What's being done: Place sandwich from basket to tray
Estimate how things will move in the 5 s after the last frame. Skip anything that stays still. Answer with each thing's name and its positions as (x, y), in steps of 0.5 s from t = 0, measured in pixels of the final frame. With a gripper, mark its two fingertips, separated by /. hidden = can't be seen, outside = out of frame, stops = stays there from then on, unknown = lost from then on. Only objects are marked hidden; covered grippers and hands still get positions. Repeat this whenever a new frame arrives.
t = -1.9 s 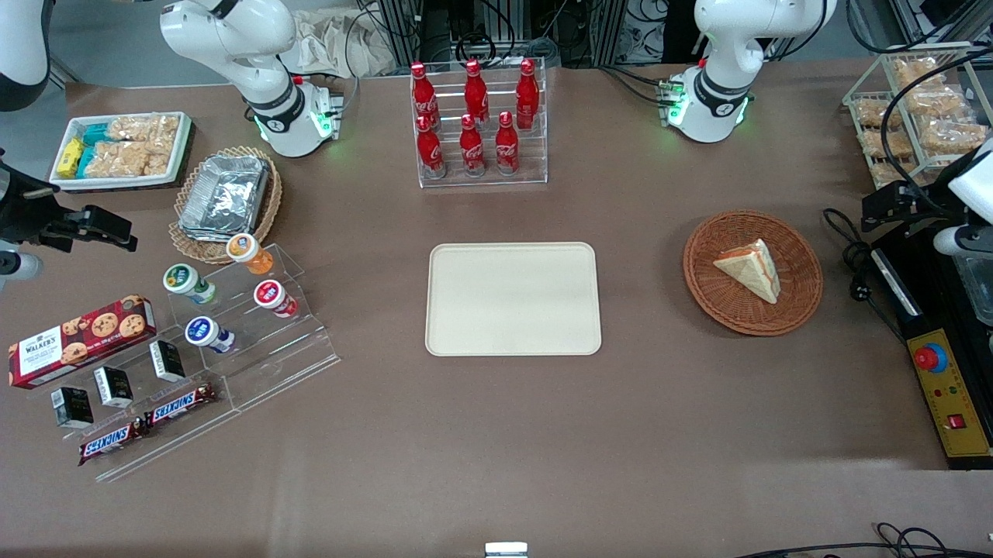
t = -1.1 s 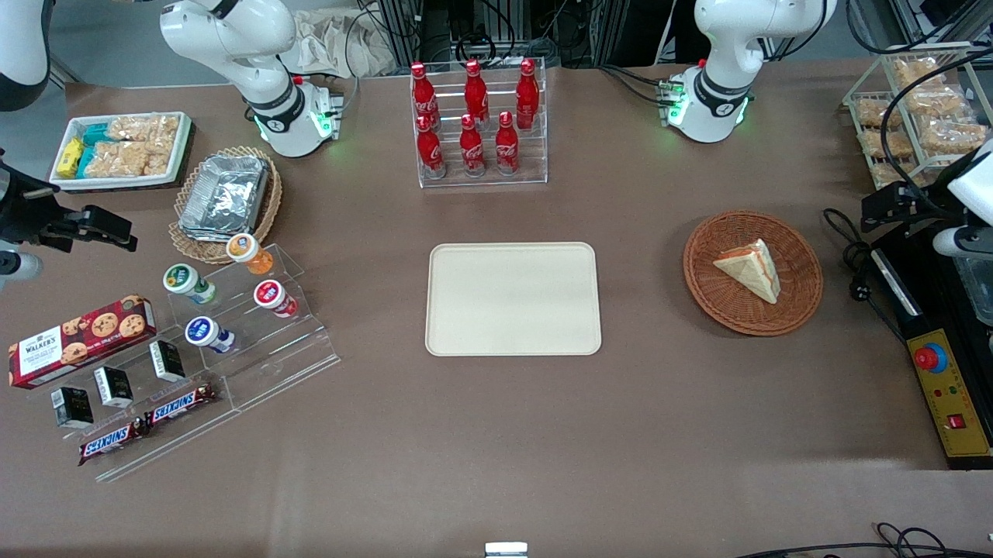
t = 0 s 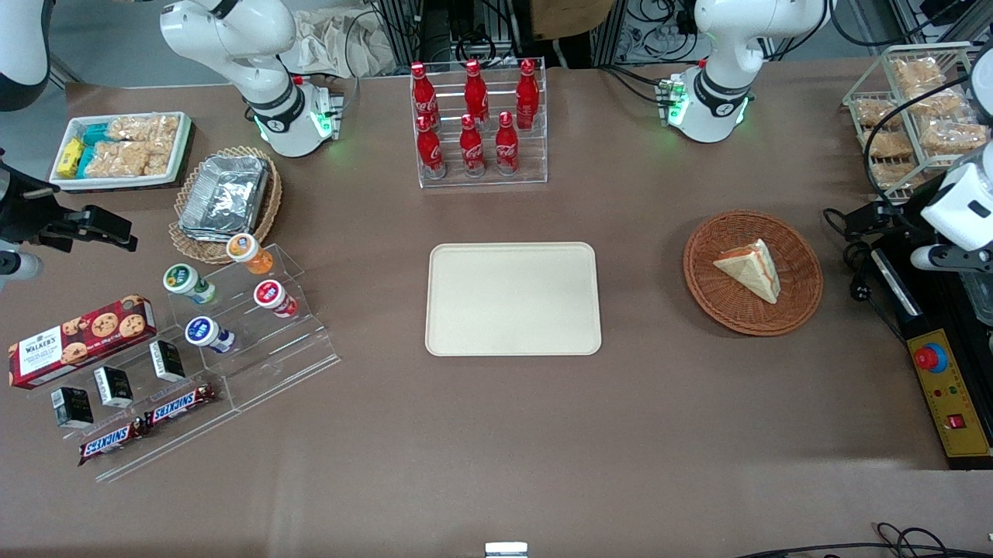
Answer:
triangular sandwich: (751, 270) (751, 270) (751, 270) (751, 270) (751, 270) (751, 270) (751, 270) (759, 264) (769, 257) (775, 250) (772, 239)
gripper: (847, 235)/(905, 237) (818, 239)/(867, 231) (796, 249)/(832, 229) (781, 267)/(806, 239) (765, 278)/(781, 248) (745, 283)/(758, 253) (736, 284)/(749, 256) (737, 278)/(743, 265) (748, 267)/(756, 255) (772, 248)/(784, 237) (772, 234)/(788, 225)

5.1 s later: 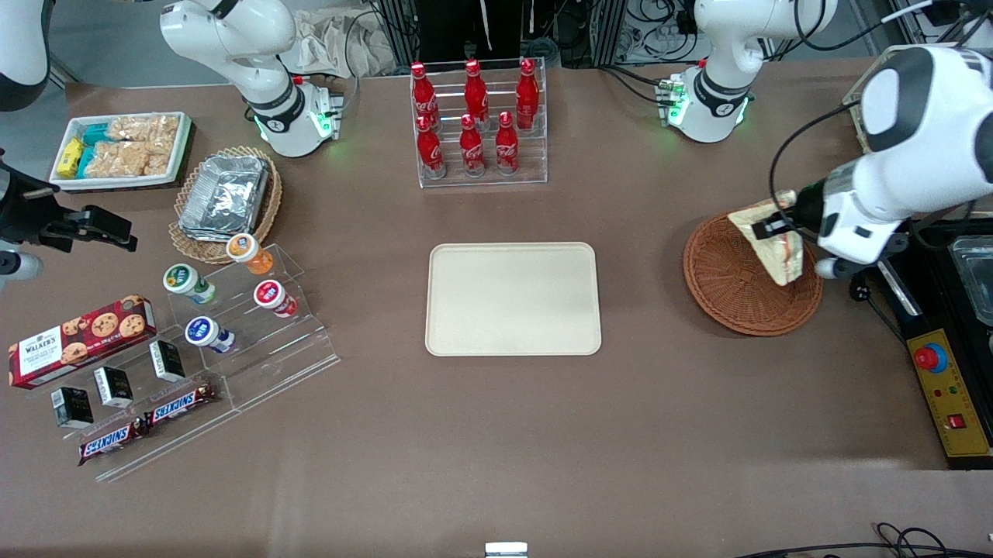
triangular sandwich: (771, 236) (690, 239) hidden hidden hidden hidden hidden hidden hidden (577, 295) (577, 295)
gripper: (756, 231)/(773, 224) (678, 230)/(697, 226) (627, 252)/(645, 250) (596, 275)/(612, 273) (575, 280)/(590, 279) (568, 282)/(584, 281) (568, 282)/(583, 281) (561, 285)/(591, 281) (562, 284)/(605, 279) (623, 286)/(671, 277) (699, 296)/(751, 291)

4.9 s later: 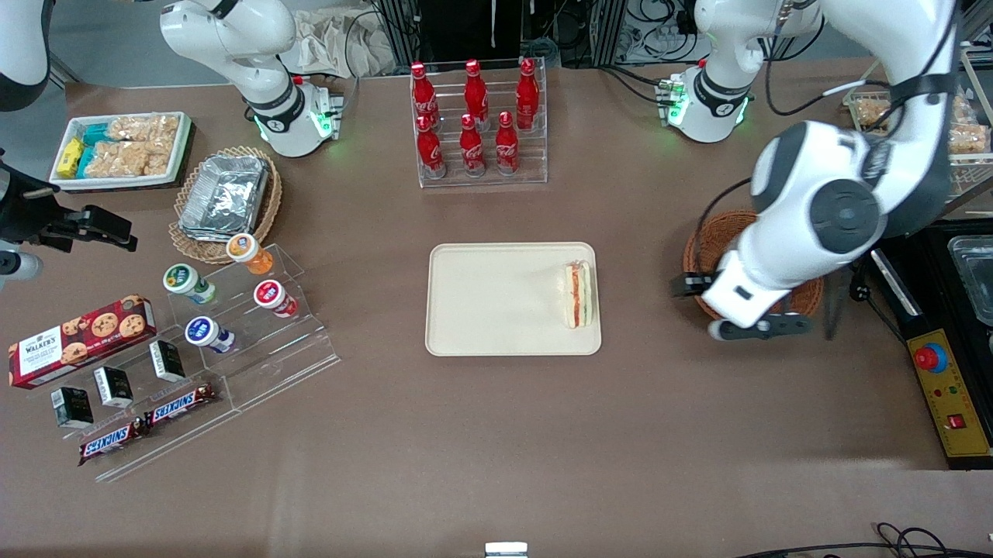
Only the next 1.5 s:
gripper: (681, 295)/(732, 290) (793, 280)/(852, 281) (842, 243)/(907, 246) (857, 240)/(923, 244)

